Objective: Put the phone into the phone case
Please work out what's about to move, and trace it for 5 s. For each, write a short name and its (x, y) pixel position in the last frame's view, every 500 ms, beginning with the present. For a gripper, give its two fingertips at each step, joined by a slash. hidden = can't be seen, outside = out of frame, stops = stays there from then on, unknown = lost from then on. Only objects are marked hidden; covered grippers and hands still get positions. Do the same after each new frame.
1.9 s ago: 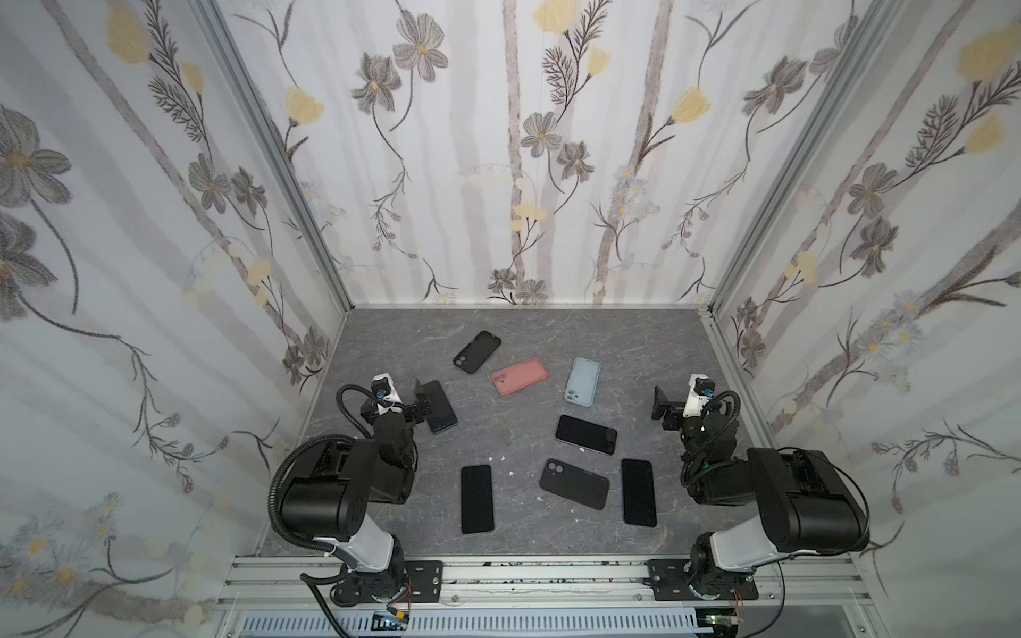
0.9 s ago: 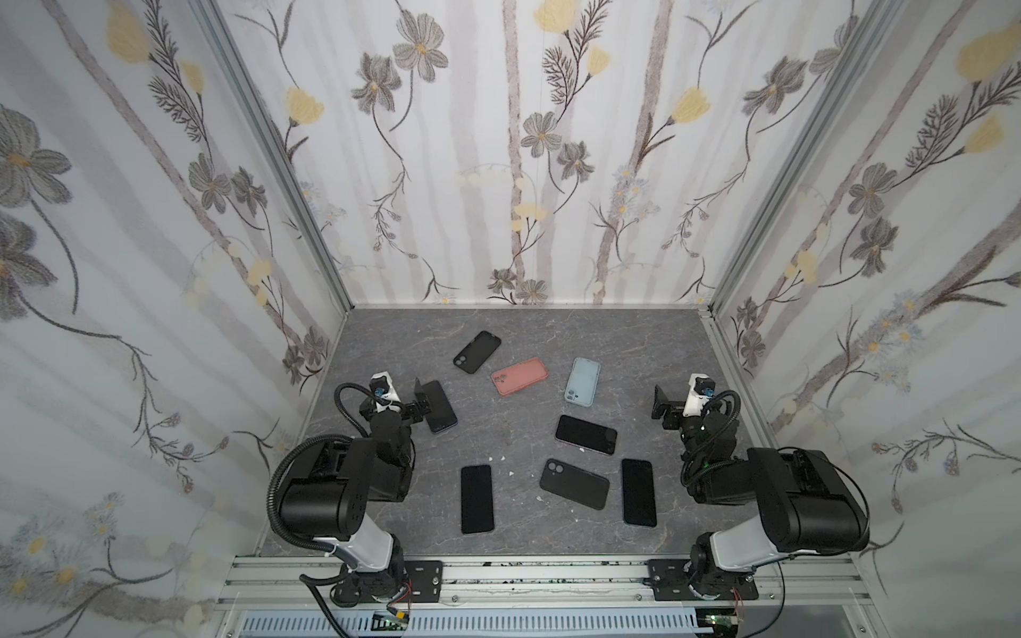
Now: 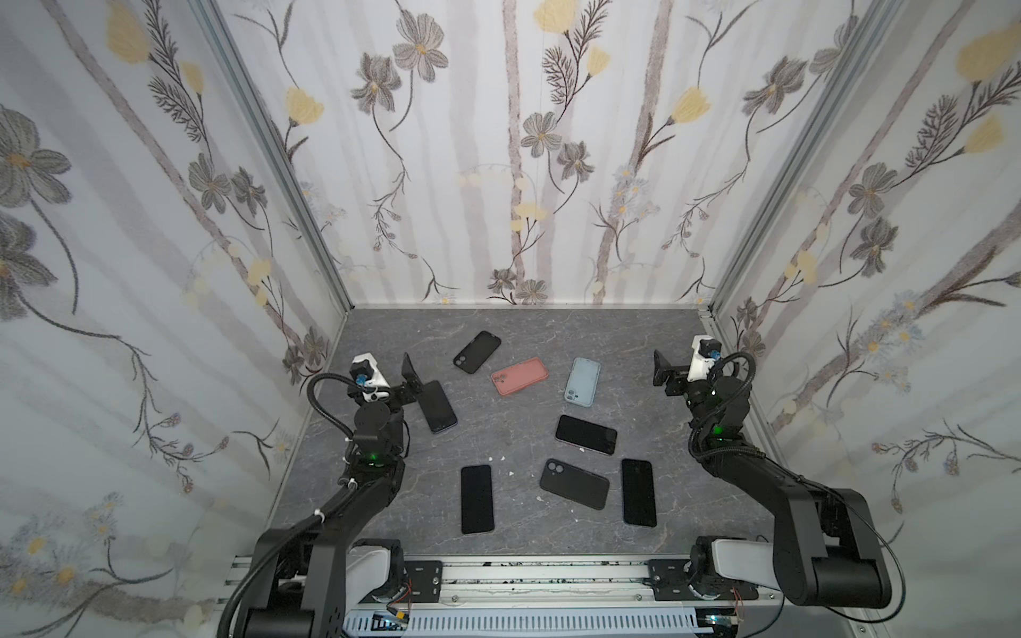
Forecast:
robot's left gripper: (365, 368)/(403, 357) (446, 370)/(481, 389) (471, 427)/(498, 463) (465, 428)/(495, 464) (464, 432)/(493, 467) (463, 432)/(493, 467) (464, 433)/(493, 467) (465, 434)/(494, 469) (464, 433)/(493, 468) (463, 430)/(493, 463) (456, 412)/(492, 437)
robot's right gripper: (651, 356)/(689, 348) (575, 403)/(589, 368) (587, 452)/(590, 412) (593, 458)/(596, 419) (596, 465)/(598, 427) (596, 468)/(598, 432) (591, 465)/(594, 429) (589, 457)/(592, 423) (589, 453)/(591, 428) (587, 450)/(588, 427) (582, 448)/(583, 424)

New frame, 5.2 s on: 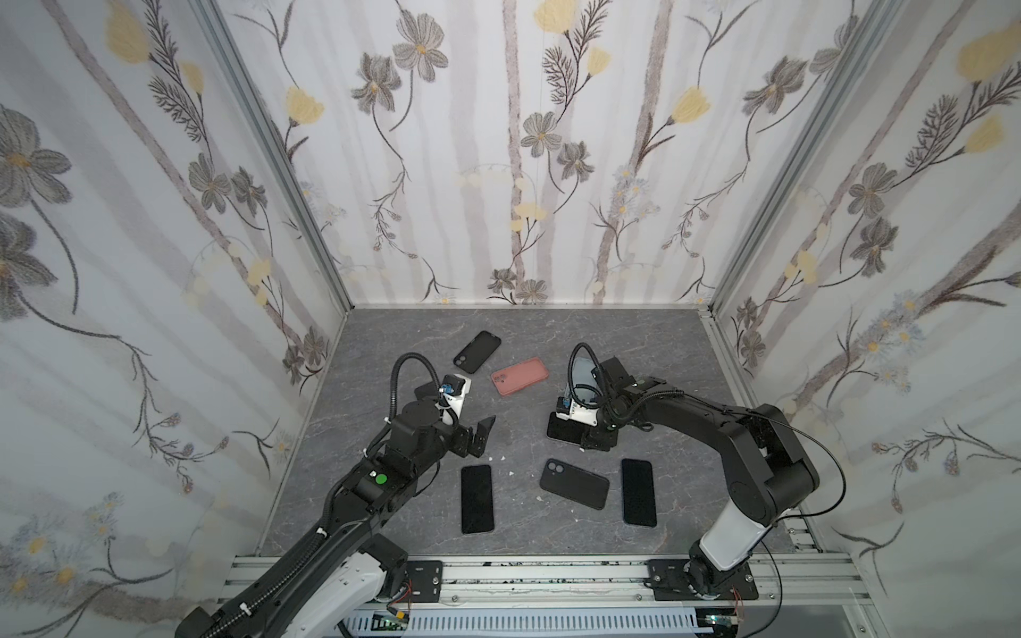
black smartphone: (577, 431) (576, 424) (570, 414) (560, 406) (557, 408) (553, 403) (546, 383) (532, 357) (527, 347) (531, 349) (541, 340)
robot's left gripper: (454, 400)/(493, 419) (480, 386)/(515, 388) (510, 400)/(535, 398) (528, 406)/(544, 404) (535, 410)/(544, 409) (539, 411)/(541, 411) (529, 395)/(530, 395) (511, 369)/(512, 370) (505, 360)/(506, 361) (508, 362)/(508, 364) (513, 366)/(513, 368)
robot's right gripper: (582, 446)/(582, 422) (580, 442)/(581, 416) (572, 431)/(575, 405) (560, 424)/(563, 396) (559, 430)/(560, 402) (559, 430)/(559, 401) (553, 406)/(562, 361) (560, 334)/(570, 306) (560, 343)/(557, 325) (566, 348)/(563, 339) (565, 352)/(565, 352)

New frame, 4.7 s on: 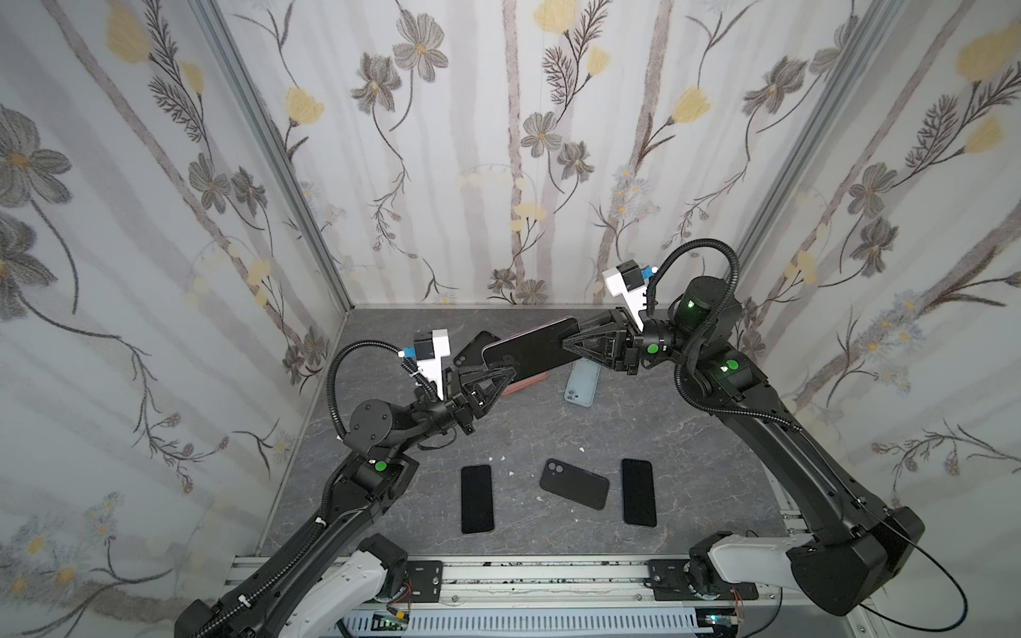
black smartphone: (533, 351) (549, 331) (572, 307) (624, 286) (657, 305) (653, 317) (660, 316) (663, 318) stops
robot's left gripper: (510, 364)/(511, 366) (511, 360)/(513, 364) (452, 336)/(474, 336) (467, 361)/(484, 354) (518, 375)/(541, 370) (559, 408)/(588, 399) (568, 416)/(597, 398) (569, 399)/(589, 381) (565, 407)/(582, 393) (568, 401)/(574, 397) (562, 401)/(570, 397)
robot's right gripper: (565, 351)/(563, 342) (568, 350)/(568, 349) (596, 307)/(596, 306) (637, 291)/(638, 290) (676, 312)/(677, 312) (663, 322)/(664, 322) (671, 321)/(672, 321) (673, 323)/(674, 323) stops

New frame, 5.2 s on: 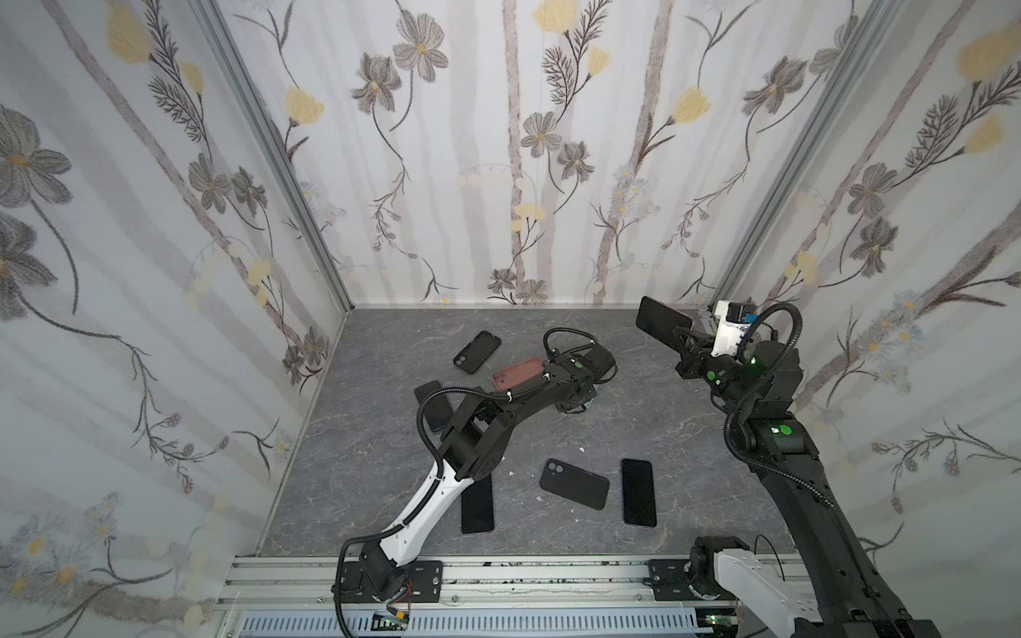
black smartphone: (664, 324) (660, 324) (648, 329) (624, 362) (607, 398) (586, 410) (580, 414) (576, 417) (575, 419) stops
light blue phone case: (582, 383) hidden (590, 400) (577, 421) stops
robot's left gripper: (567, 400)/(576, 396) (571, 403)/(578, 401) (567, 400)/(568, 399) (545, 418)/(548, 418) (539, 415)/(547, 415) (543, 423)/(559, 418) stops
robot's right gripper: (672, 330)/(674, 329) (671, 330)/(672, 330) (665, 332)/(666, 332) (636, 365)/(637, 364) (618, 397)/(619, 398) (597, 405)/(598, 405) (591, 407)/(592, 408) (587, 411)/(588, 411) (590, 420)/(590, 420) (591, 424)/(594, 425) (594, 419)/(604, 422)

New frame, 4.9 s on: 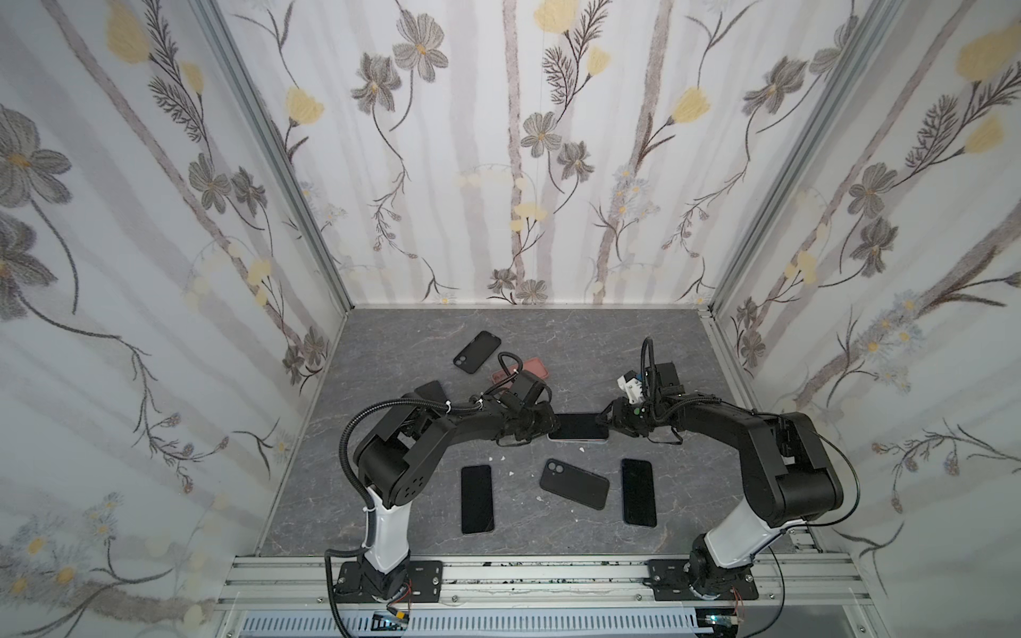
robot's right gripper: (594, 421)/(603, 423) (599, 411)/(615, 414) (603, 427)/(610, 428) (602, 435)/(606, 436) (602, 437)/(603, 437) (602, 441)/(603, 441) (605, 438)/(607, 438) (604, 439)/(609, 438) (602, 411)/(609, 410) (601, 418)/(604, 418) (605, 419)/(608, 419)

